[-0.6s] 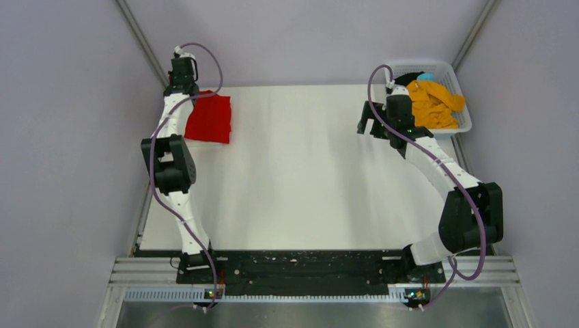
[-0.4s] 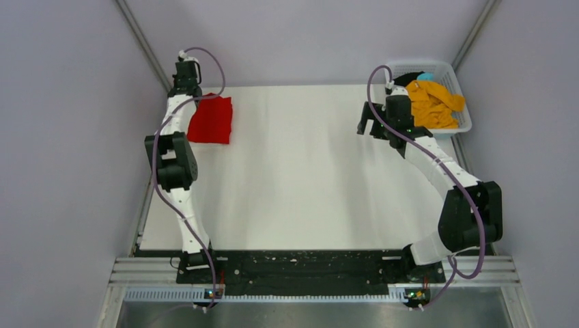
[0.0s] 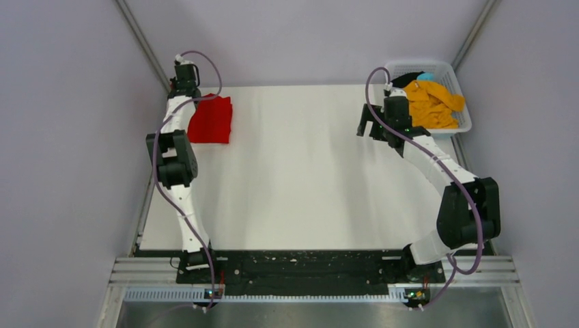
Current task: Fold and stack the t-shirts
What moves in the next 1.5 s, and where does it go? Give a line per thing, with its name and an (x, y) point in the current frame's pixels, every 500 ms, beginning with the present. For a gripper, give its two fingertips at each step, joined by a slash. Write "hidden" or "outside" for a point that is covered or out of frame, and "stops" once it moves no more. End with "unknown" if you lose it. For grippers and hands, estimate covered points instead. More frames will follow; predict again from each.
robot's left gripper: (176, 103)/(176, 103) (163, 107)/(186, 103) (218, 123)/(240, 115) (249, 172)/(270, 166)
robot's right gripper: (360, 128)/(385, 133) (360, 129)/(386, 133) (367, 142)/(393, 148) (374, 163)/(399, 171)

